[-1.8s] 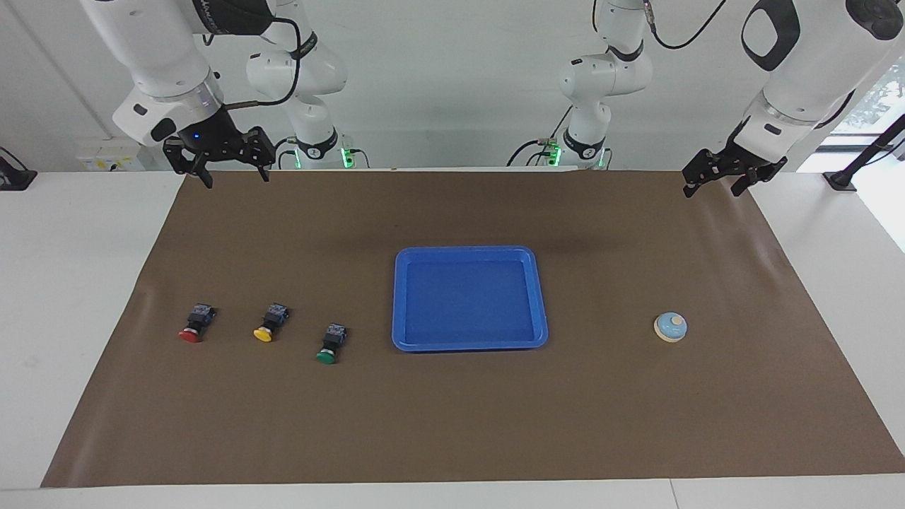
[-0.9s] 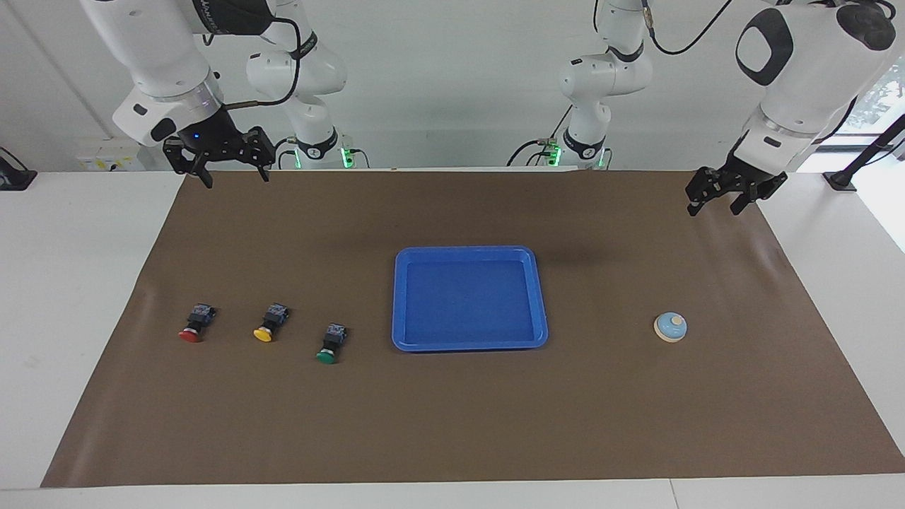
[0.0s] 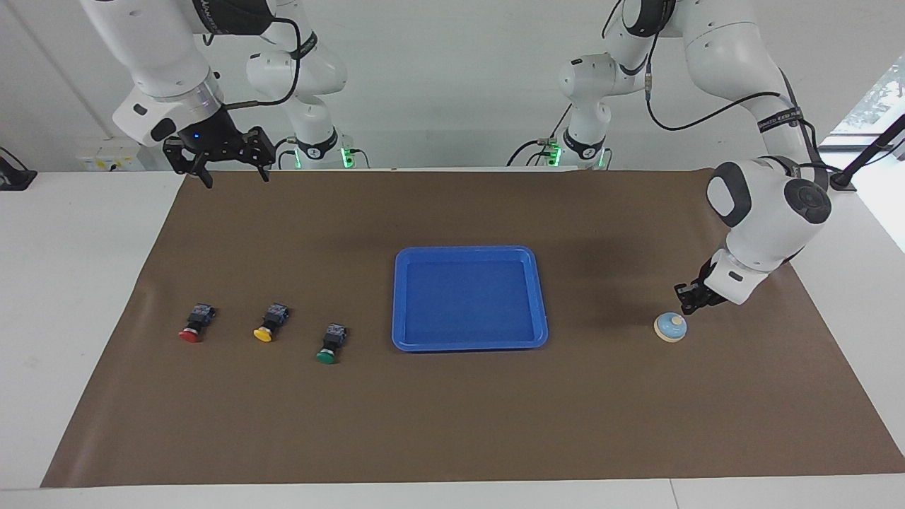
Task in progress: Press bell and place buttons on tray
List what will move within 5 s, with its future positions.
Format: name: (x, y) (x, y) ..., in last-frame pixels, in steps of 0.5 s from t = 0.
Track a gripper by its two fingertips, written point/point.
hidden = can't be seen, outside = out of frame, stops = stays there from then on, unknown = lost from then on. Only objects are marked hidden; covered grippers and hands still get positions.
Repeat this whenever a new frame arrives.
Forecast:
robot's left gripper: (690, 309)/(690, 309) (688, 317)/(688, 317) (683, 320)/(683, 320) (698, 302)/(699, 302) (709, 240)/(726, 239) (696, 205)/(741, 202) stops
robot's right gripper: (211, 182)/(264, 177) (211, 182)/(264, 177) (211, 182)/(264, 177) (211, 182)/(264, 177) (211, 182)/(264, 177) (209, 182)/(262, 177) (209, 182)/(261, 177) (209, 185)/(262, 180) (244, 220)/(293, 221) (295, 290)/(339, 293) (313, 333)/(353, 337)

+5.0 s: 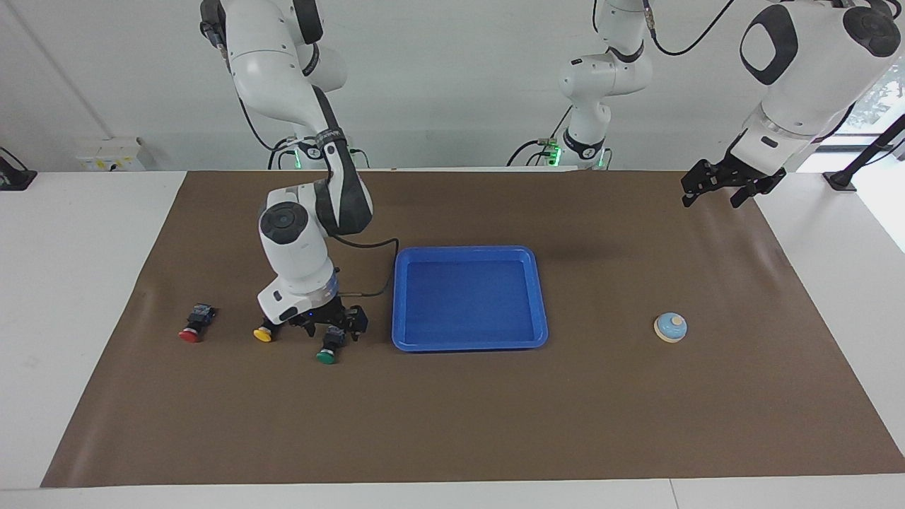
green push button: (331, 344) (331, 344) (331, 344) (340, 337) (395, 306) (424, 296) stops
robot's right gripper: (313, 334)/(354, 338) (313, 344)/(352, 349) (321, 344)/(348, 347) (330, 341)/(348, 343) (388, 303)/(406, 306) (417, 297)/(434, 300) (422, 295)/(440, 298) (390, 286)/(428, 296) (284, 294)/(324, 305) (246, 306)/(283, 317) (254, 312)/(289, 322)

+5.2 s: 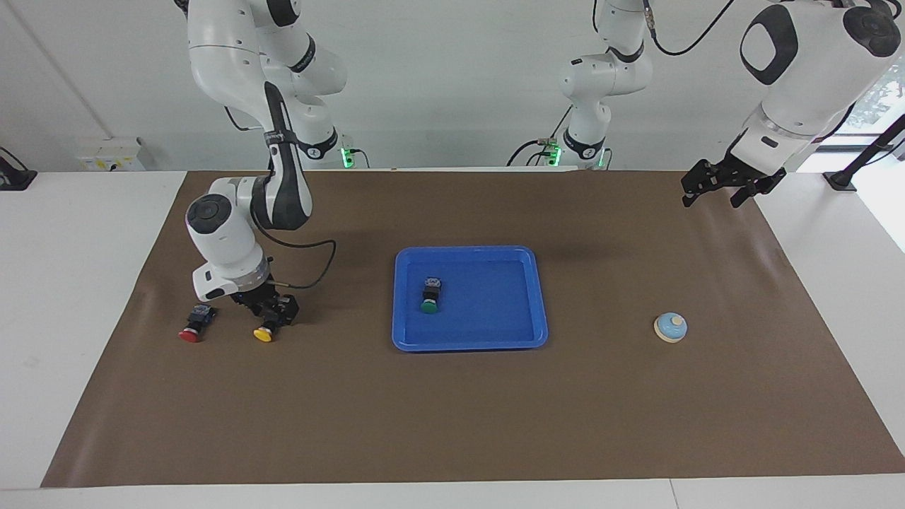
yellow push button: (270, 322) (271, 321) (315, 305) (411, 282) (468, 287) stops
robot's right gripper: (258, 313)/(288, 322) (270, 316)/(286, 320) (307, 297)/(326, 300) (413, 269)/(431, 272) (462, 283)/(479, 286) (462, 287)/(478, 289) (438, 276)/(475, 285) (341, 275)/(383, 287) (201, 293)/(245, 300) (169, 304)/(209, 310) (176, 313)/(214, 319)

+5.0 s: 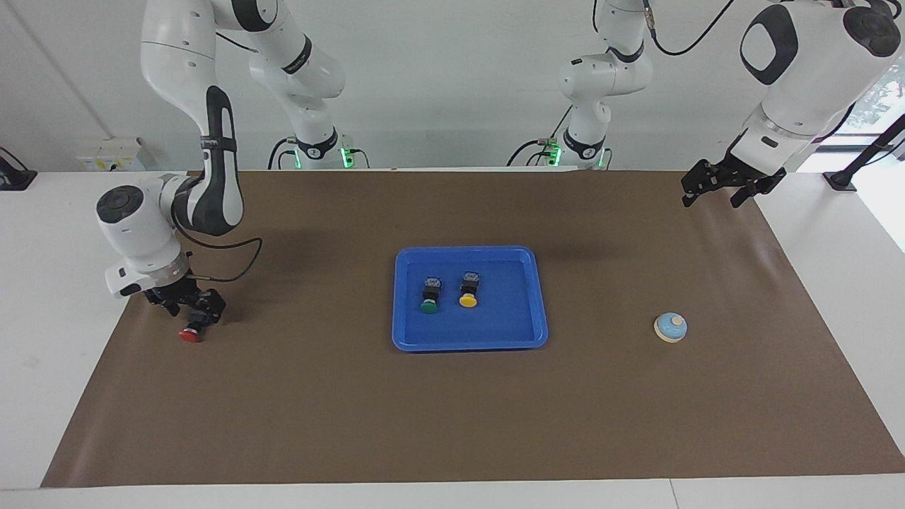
red push button: (197, 322) (196, 322) (212, 320) (274, 306) (392, 279) (471, 263) (492, 264) (499, 263) stops
robot's right gripper: (176, 313)/(214, 320) (189, 319)/(210, 323) (204, 317)/(221, 319) (265, 301)/(284, 303) (386, 271)/(405, 273) (467, 258)/(485, 260) (490, 264)/(506, 265) (490, 264)/(505, 265) (490, 258)/(515, 259) (463, 260)/(502, 266) (340, 258)/(386, 264)

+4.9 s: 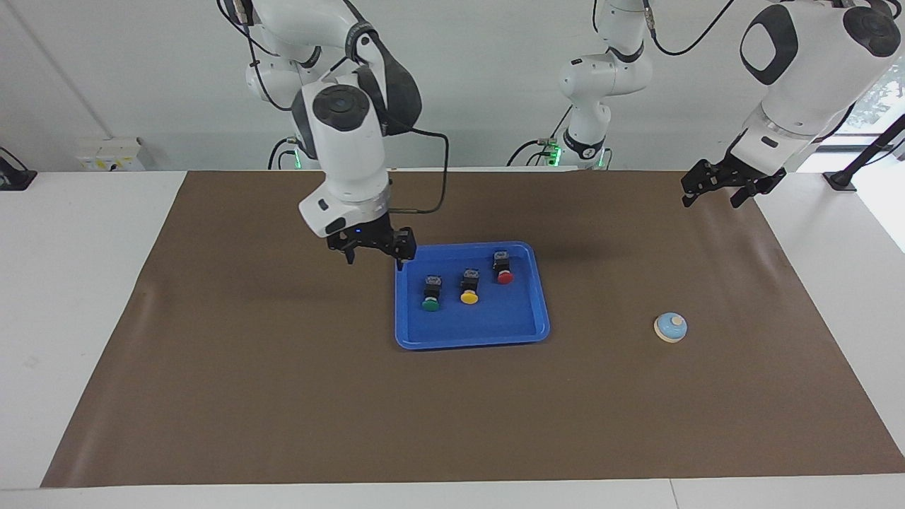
robot's left gripper: (692, 202)/(736, 201) (692, 202)/(736, 201) (692, 202)/(736, 201) (692, 202)/(736, 201) (692, 202)/(736, 201) (692, 202)/(736, 201) (692, 202)/(736, 201) (693, 207)/(732, 206) (699, 268)/(700, 268) (694, 307)/(694, 307) (690, 318)/(690, 318)
robot's right gripper: (353, 260)/(398, 266) (254, 248)/(305, 248) (218, 197)/(270, 196) (210, 188)/(263, 187) stops

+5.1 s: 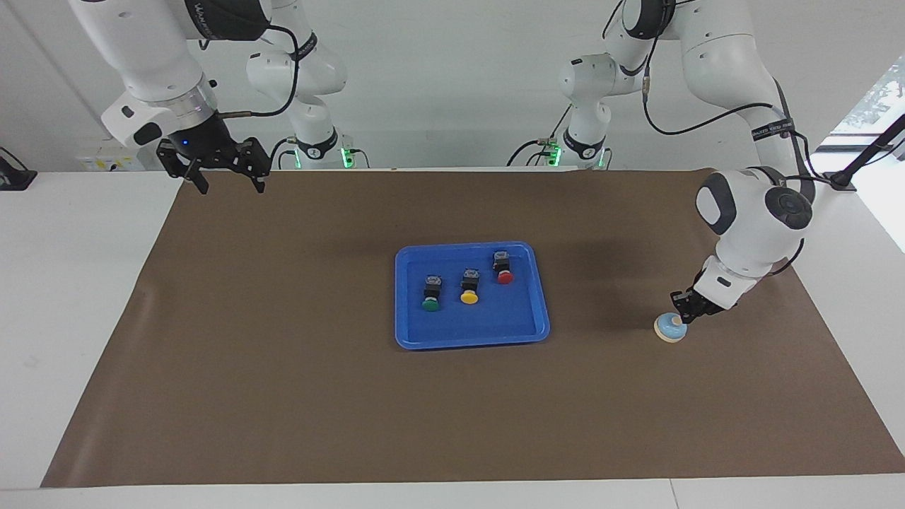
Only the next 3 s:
robot's left gripper: (689, 319)/(689, 319) (684, 321)/(684, 321) (704, 301)/(706, 301) (705, 239)/(742, 238) (692, 209)/(737, 206) (686, 210)/(731, 207) (684, 210)/(729, 208)

